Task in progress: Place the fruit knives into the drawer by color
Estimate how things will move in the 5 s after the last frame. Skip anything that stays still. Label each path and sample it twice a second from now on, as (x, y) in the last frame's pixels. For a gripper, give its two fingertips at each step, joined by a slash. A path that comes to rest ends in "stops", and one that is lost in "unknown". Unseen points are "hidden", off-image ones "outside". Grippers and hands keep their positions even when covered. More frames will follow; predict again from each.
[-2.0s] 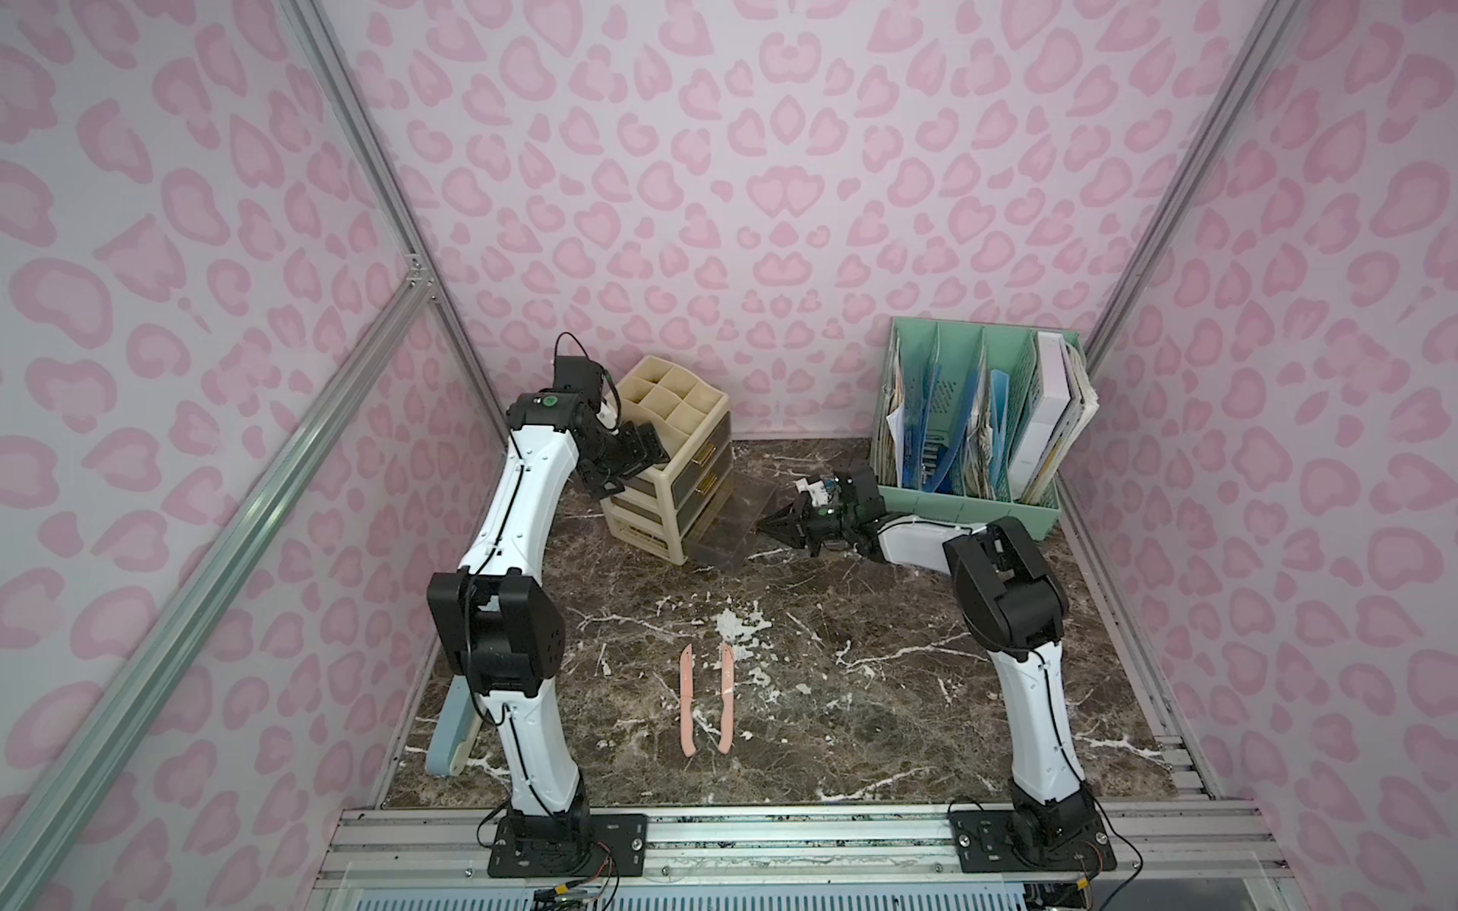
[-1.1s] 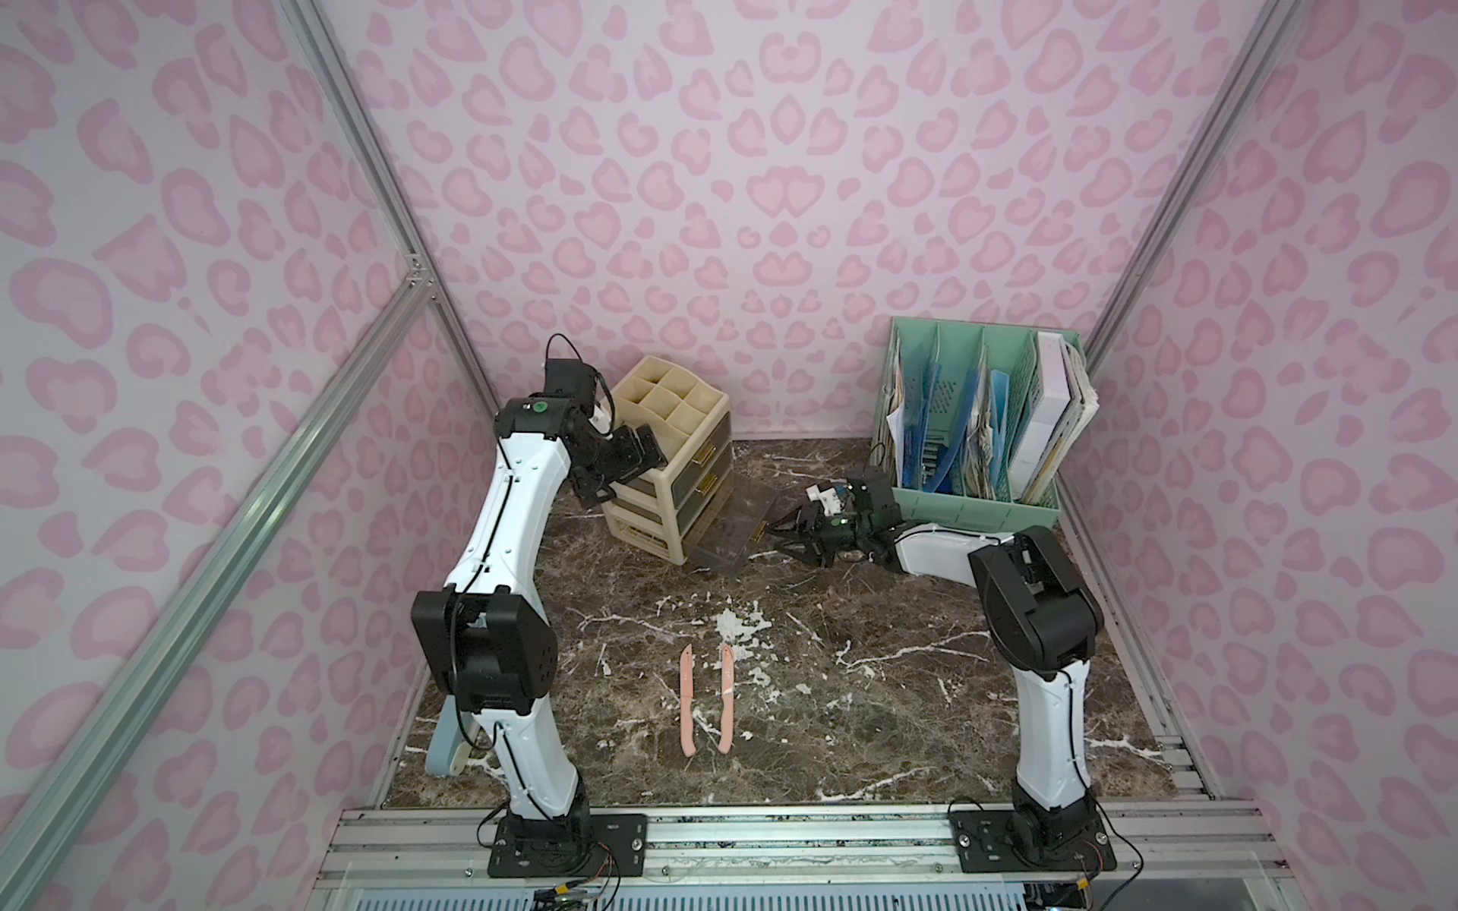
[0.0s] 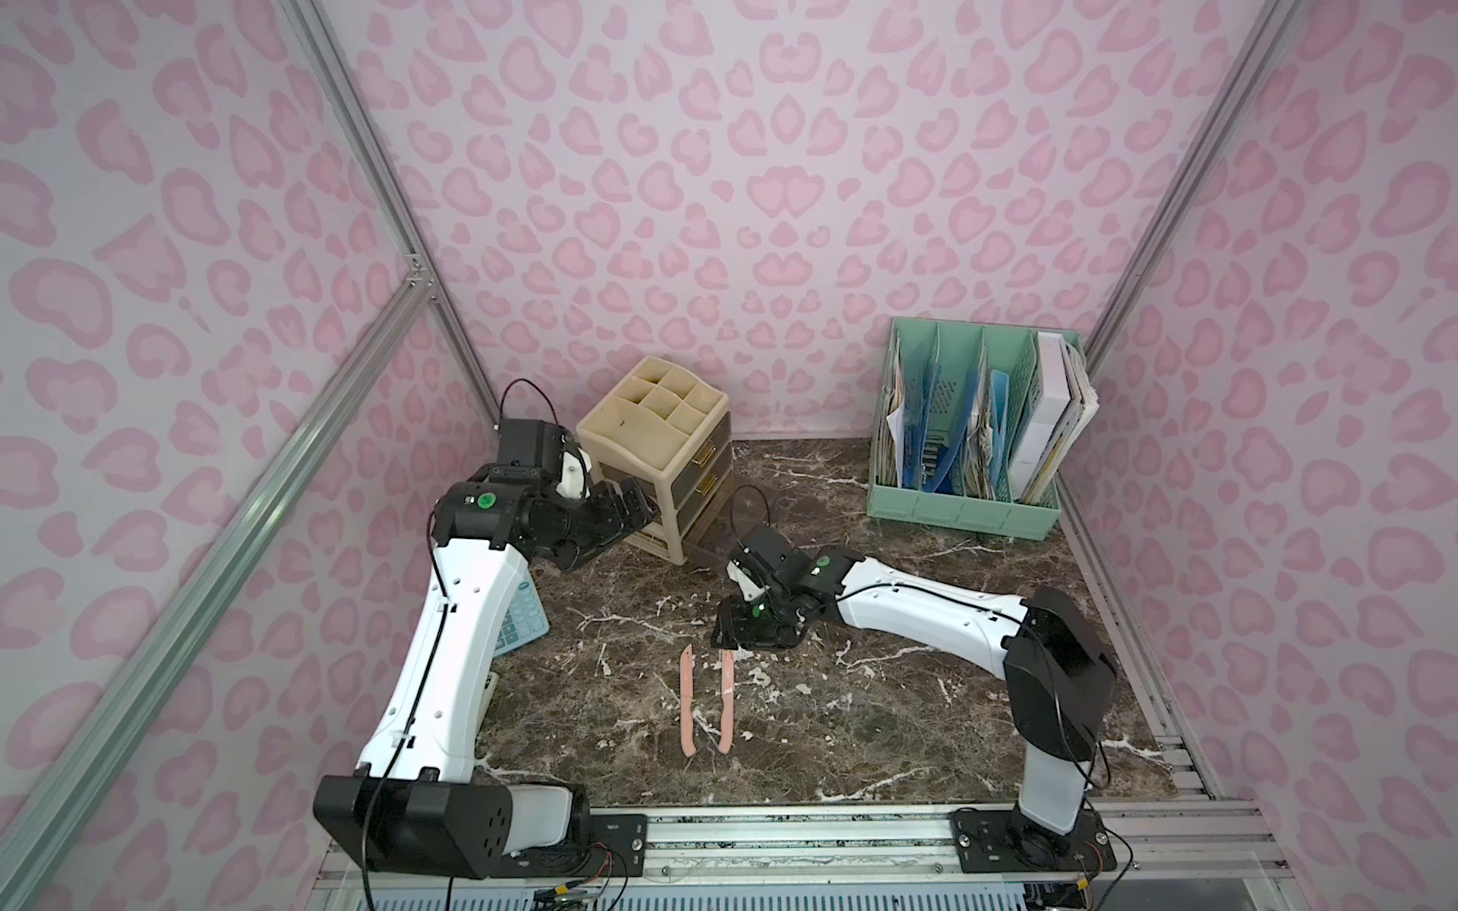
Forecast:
pink fruit knife: (688, 699) (688, 699) (688, 699) (688, 699) (688, 699) (688, 699) (688, 698) (690, 690) (697, 650) (704, 591) (707, 556)
robot's left gripper: (607, 544)/(659, 511) (611, 654)/(668, 626) (614, 734)/(664, 713) (632, 735)/(687, 718) (652, 718)/(696, 707) (663, 723)/(701, 714) (673, 724)/(679, 722) (687, 703)/(694, 702) (698, 668)/(705, 667) (697, 605)/(704, 605) (696, 564)/(703, 566)
robot's right gripper: (713, 642)/(742, 643) (729, 664)/(768, 664) (736, 646)/(786, 651) (737, 637)/(785, 644) (754, 612)/(799, 622) (766, 603)/(809, 614) (777, 596)/(819, 609) (780, 592)/(822, 606) (795, 585)/(833, 604) (808, 565)/(840, 590) (809, 562)/(839, 589)

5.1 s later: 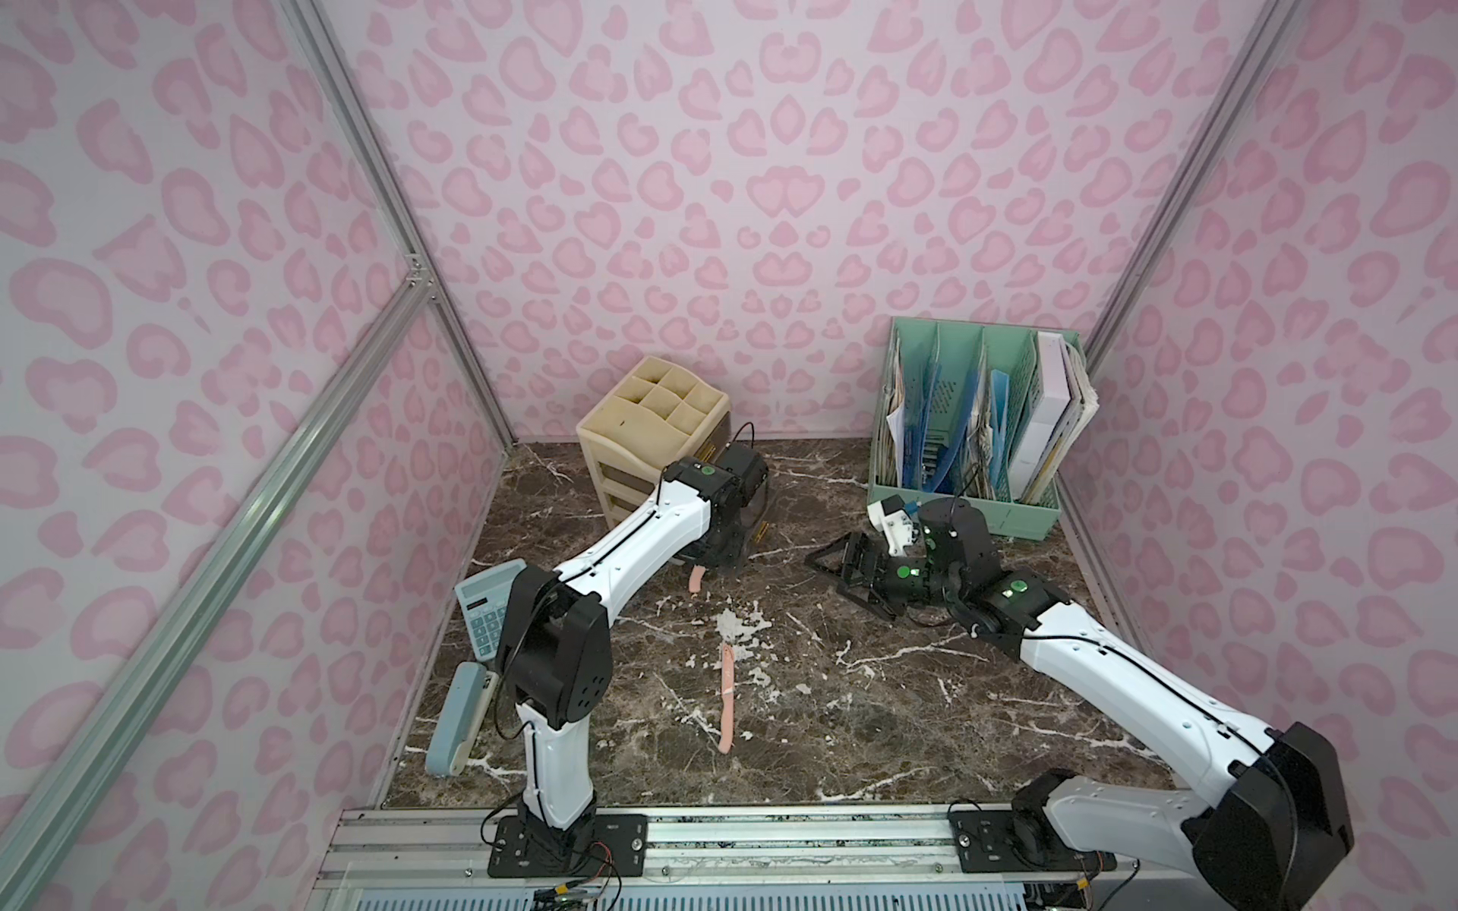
pink fruit knife: (708, 549) (723, 530) (731, 516) (731, 513) (734, 519) (736, 524) hidden (736, 524) stops
robot's left gripper: (700, 557)/(706, 559) (717, 535)/(722, 538) (722, 523)/(727, 526) (721, 516)/(726, 518) (711, 511)/(735, 524) (697, 517)/(728, 530) (688, 596)/(737, 608) (700, 656)/(753, 664) (703, 716)/(752, 722) (716, 729)/(750, 732) (734, 727)/(739, 728)
robot's right gripper: (806, 561)/(837, 588) (805, 560)/(835, 587) (809, 553)/(836, 583) (810, 534)/(834, 566) (812, 532)/(836, 565) (825, 544)/(850, 573) (820, 592)/(850, 613) (813, 634)/(846, 649) (815, 654)/(849, 667) (821, 664)/(857, 679) (826, 664)/(864, 680)

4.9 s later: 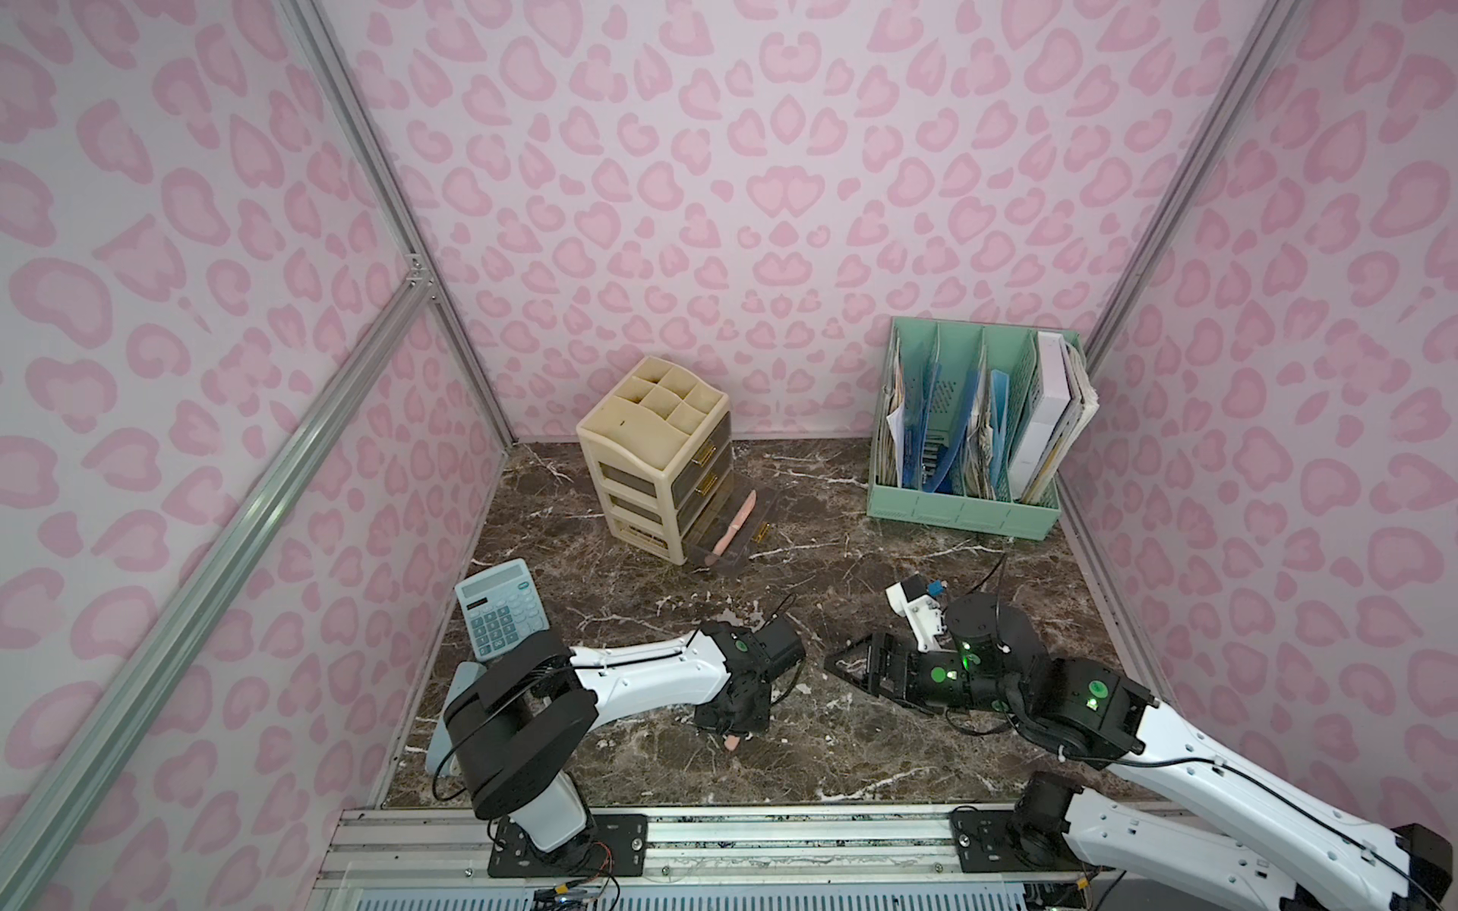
pink fruit knife: (736, 699) (754, 676) (750, 617) (740, 559) (739, 525) (742, 522) (746, 531) stops
robot's left gripper: (734, 729)/(736, 729) (747, 697)/(755, 698) (740, 637)/(748, 639) (728, 576)/(735, 577) (725, 533)/(732, 535) (722, 532)/(729, 535) (711, 518)/(745, 530) (697, 509)/(738, 518) (683, 521)/(734, 520) (616, 509)/(679, 488) (599, 486)/(654, 454)
robot's right gripper: (825, 664)/(863, 680) (822, 651)/(859, 669) (820, 600)/(853, 621) (807, 563)/(837, 587) (793, 540)/(823, 567) (792, 534)/(820, 562) (791, 533)/(819, 560) (800, 534)/(828, 561) (806, 548)/(824, 565) (791, 539)/(792, 540) (770, 527)/(771, 528)

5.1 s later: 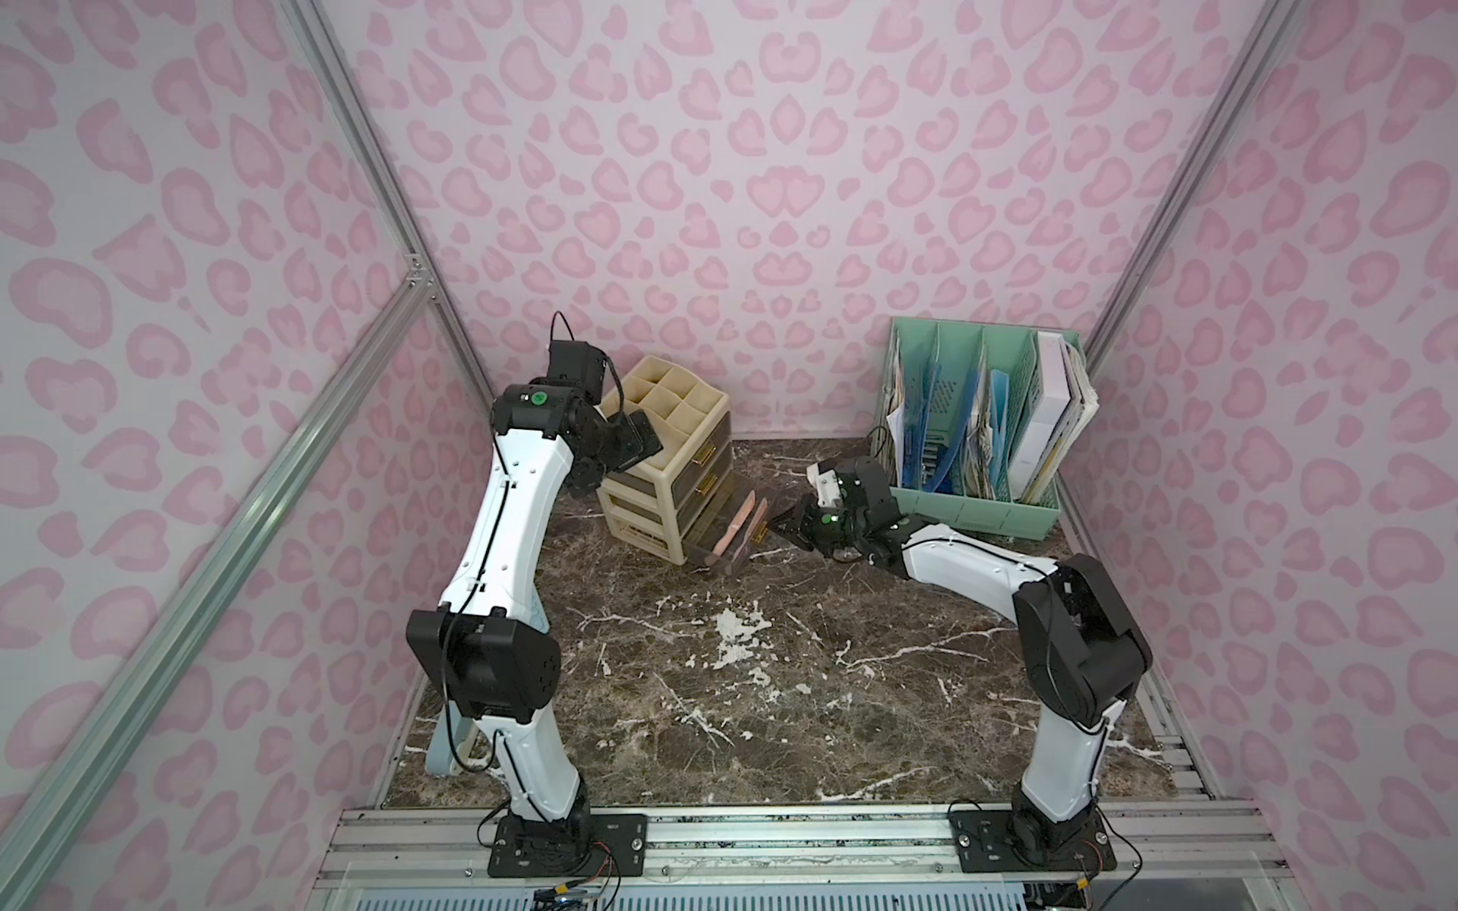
translucent drawer: (729, 528) (729, 528) (729, 528) (728, 528) (720, 525) (710, 521) (695, 516) (678, 510) stops
robot's right gripper: (768, 524)/(769, 524) (774, 519)/(775, 520) (771, 529)/(771, 530) (762, 526)/(763, 527) (752, 524)/(753, 525) (740, 521)/(741, 522) (723, 512)/(724, 512) (705, 505)/(706, 506) (696, 502)/(697, 502) (714, 490)/(723, 498) (718, 445)/(751, 465)

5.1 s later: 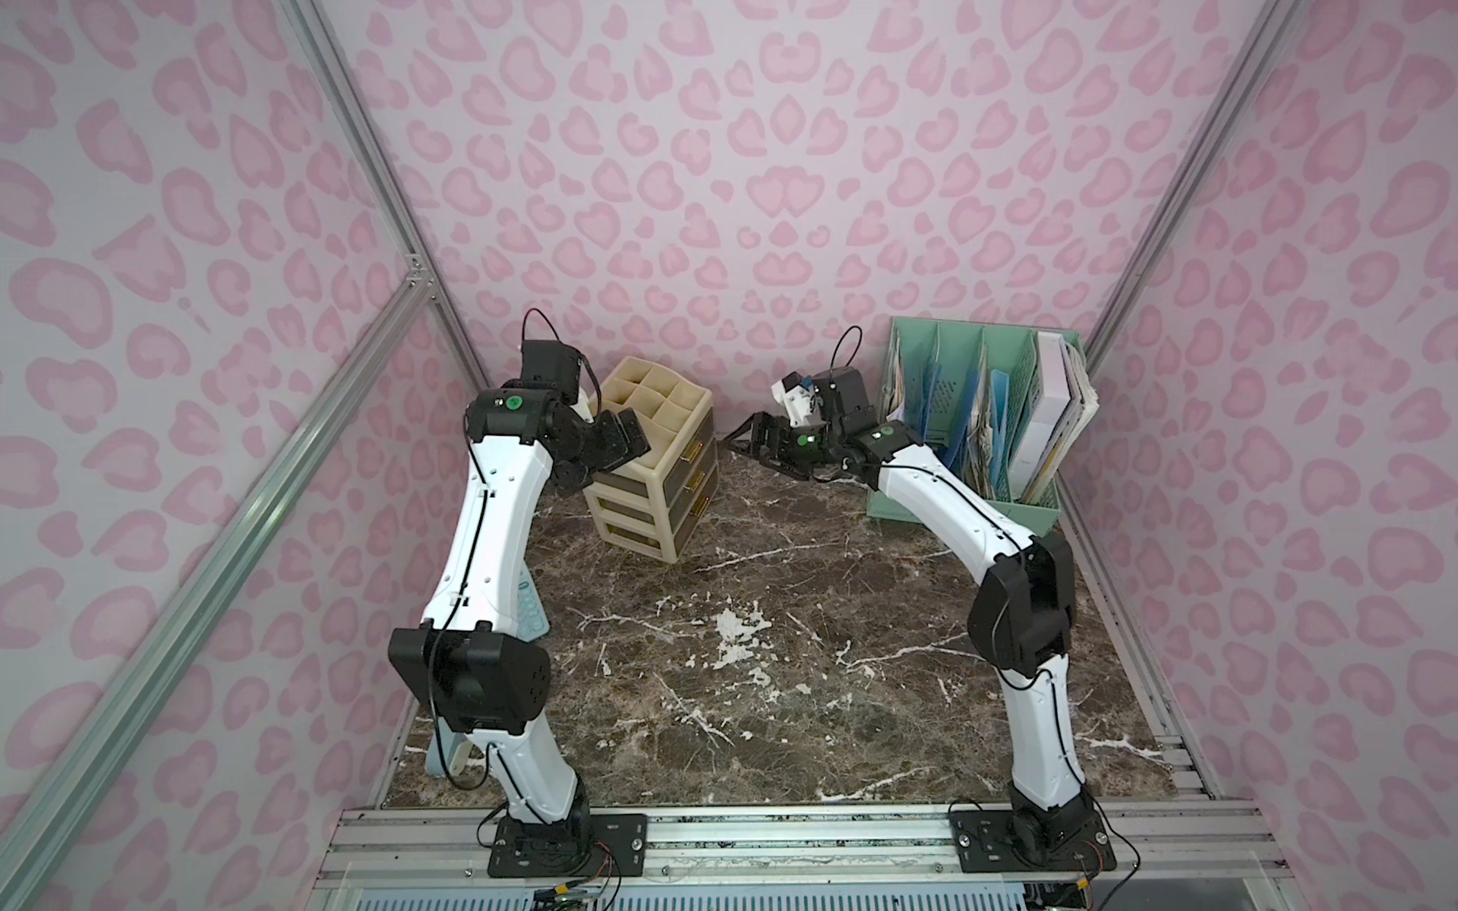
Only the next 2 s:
robot's left gripper: (593, 478)/(647, 447) (562, 532)/(623, 516) (550, 573)/(609, 563) (554, 578)/(612, 568) (561, 570)/(617, 563)
robot's right gripper: (726, 442)/(761, 459) (856, 458)/(904, 466) (946, 534)/(1004, 541) (969, 563)/(1030, 568) (971, 555)/(1032, 560)

